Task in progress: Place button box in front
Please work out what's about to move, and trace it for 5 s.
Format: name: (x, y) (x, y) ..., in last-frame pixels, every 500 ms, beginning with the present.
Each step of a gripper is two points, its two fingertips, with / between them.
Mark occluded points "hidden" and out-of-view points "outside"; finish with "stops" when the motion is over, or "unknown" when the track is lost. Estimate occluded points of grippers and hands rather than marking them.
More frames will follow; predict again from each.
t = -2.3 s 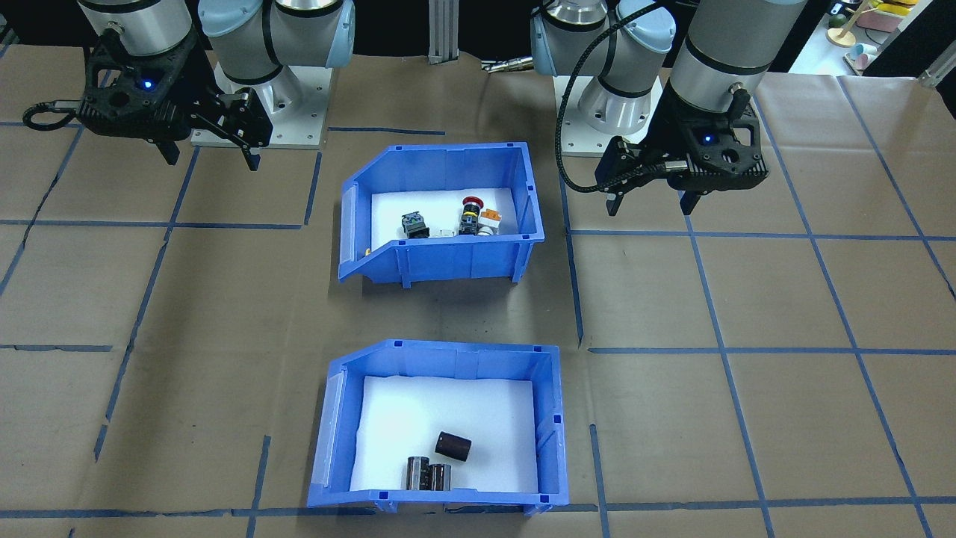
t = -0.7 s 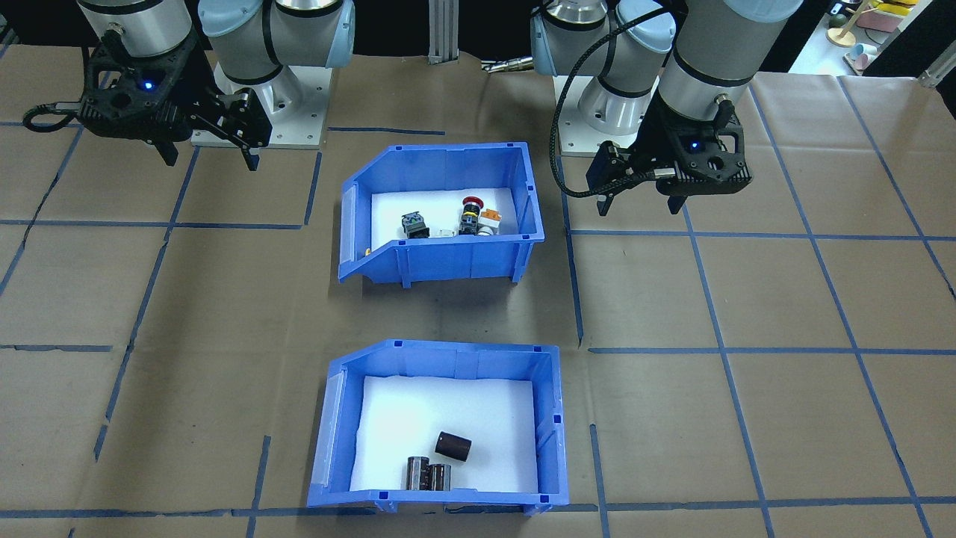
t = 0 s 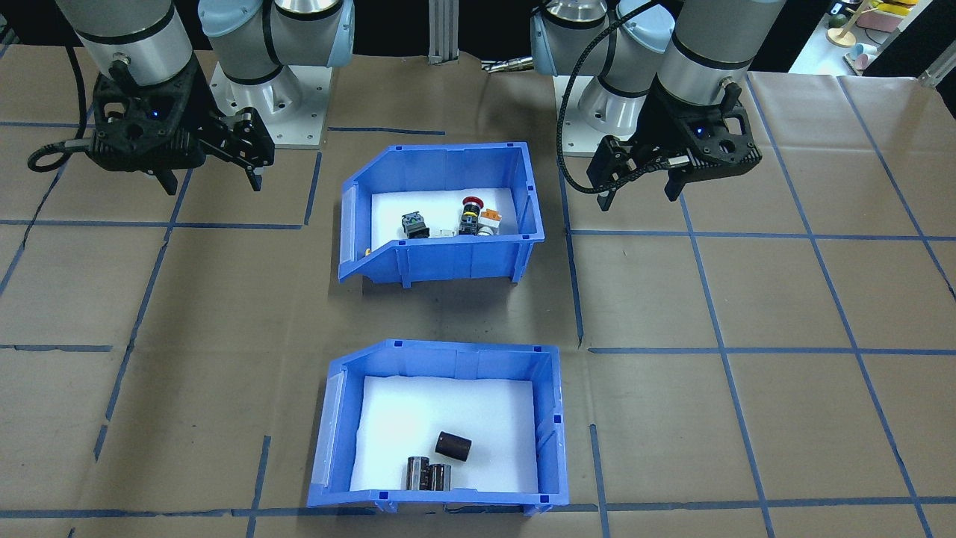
blue bin with push buttons: (442, 214) (442, 214) (442, 214) (442, 214) (442, 214) (442, 214) (442, 214) (442, 214) (443, 214) (459, 221) (471, 235)
blue bin with black capacitors: (441, 426) (441, 426) (441, 426) (441, 426) (441, 426) (441, 426) (417, 429) (378, 434) (333, 436) (200, 392) (116, 354)
robot's left gripper: (667, 197)/(605, 206) (644, 173)/(594, 196) (590, 152)/(565, 188) (520, 135)/(514, 173) (480, 125)/(488, 161) (466, 129)/(476, 164) (455, 134)/(464, 169) (457, 158)/(458, 164) (440, 155)/(440, 155) (455, 160)/(455, 160) (478, 173)/(478, 173)
robot's right gripper: (255, 185)/(176, 188) (283, 222)/(206, 249) (382, 268)/(335, 322) (460, 291)/(442, 353) (471, 317)/(466, 379) (477, 343)/(474, 385) (474, 360)/(474, 364) (468, 364)/(468, 368) (369, 361)/(369, 365) (195, 330)/(194, 335) (130, 269)/(129, 273)

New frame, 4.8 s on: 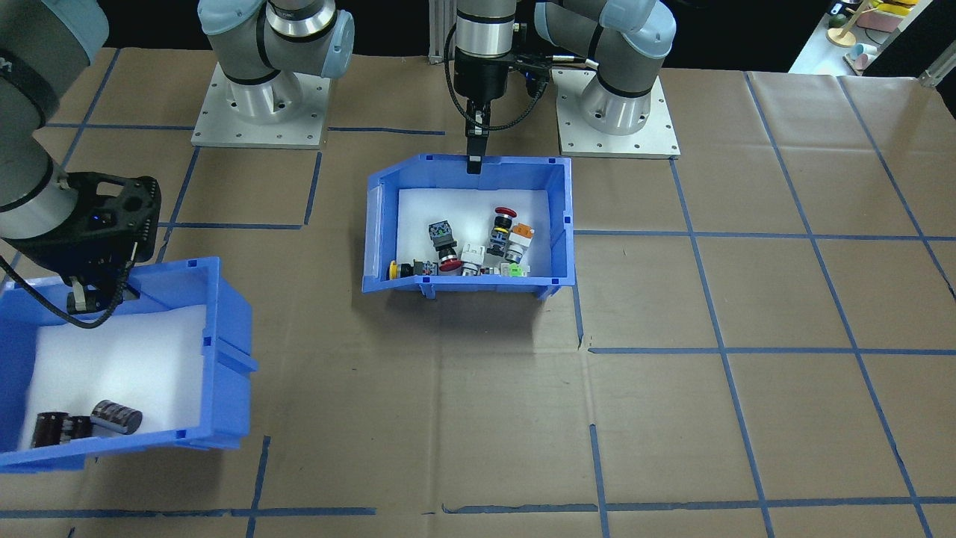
blue bin with push buttons: (469, 226) (475, 251) (481, 276) (460, 333) (429, 401) (410, 437) (407, 434) stops
blue bin with black capacitors: (117, 365) (115, 336) (114, 308) (114, 302) (115, 304) (122, 295) (138, 274) (158, 253) (193, 236) (224, 222) (252, 216)
robot's left gripper: (473, 169)/(473, 169) (480, 175)/(480, 175) (484, 199)/(484, 199) (456, 284)/(456, 284) (424, 350)/(424, 350) (415, 367)/(415, 375) (415, 338)/(411, 378) (442, 275)/(435, 316) (512, 157)/(477, 190) (593, 106)/(531, 118) (652, 124)/(584, 111)
robot's right gripper: (137, 292)/(136, 296) (128, 238)/(127, 242) (130, 236)/(129, 241) (136, 240)/(135, 245) (137, 242)/(136, 246) (137, 240)/(136, 244) (156, 219)/(155, 223) (180, 195)/(179, 199) (210, 180)/(209, 183) (243, 168)/(242, 171) (288, 161)/(287, 165)

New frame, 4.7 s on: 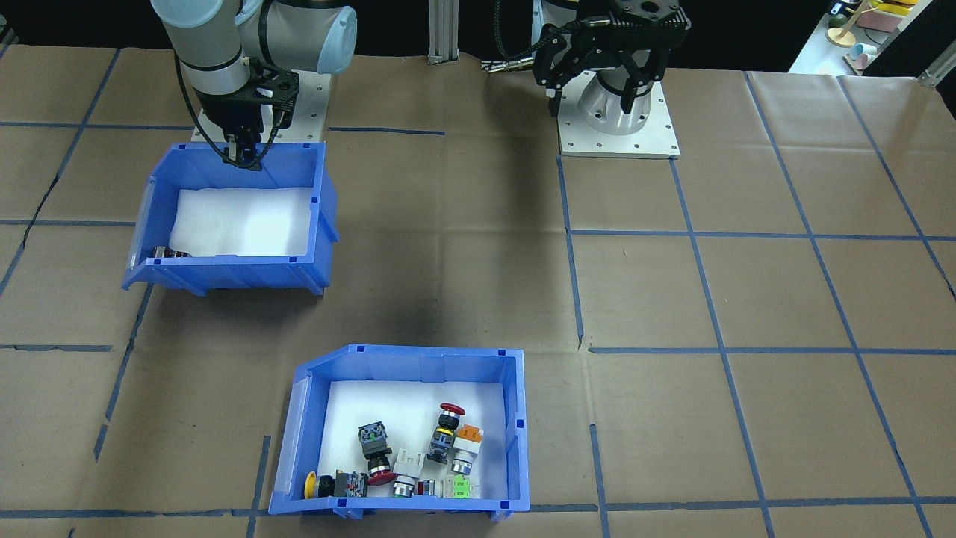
blue bin with black capacitors: (235, 218) (261, 215) (296, 222) (339, 236) (381, 251) (402, 258) stops
robot's left gripper: (622, 110)/(555, 113) (657, 126)/(591, 110) (662, 124)/(596, 108) (668, 136)/(601, 122) (679, 148)/(609, 135) (689, 148)/(617, 137) (689, 142)/(617, 132) (674, 135)/(607, 129) (677, 139)/(610, 134) (679, 167)/(612, 160) (678, 180)/(606, 170)
robot's right gripper: (258, 165)/(258, 169) (298, 161)/(297, 164) (311, 168)/(310, 171) (356, 179)/(355, 183) (417, 201)/(417, 204) (424, 207)/(424, 210) (423, 195)/(422, 215) (420, 172)/(418, 210) (379, 144)/(368, 183) (309, 162)/(272, 199) (270, 174)/(200, 196)

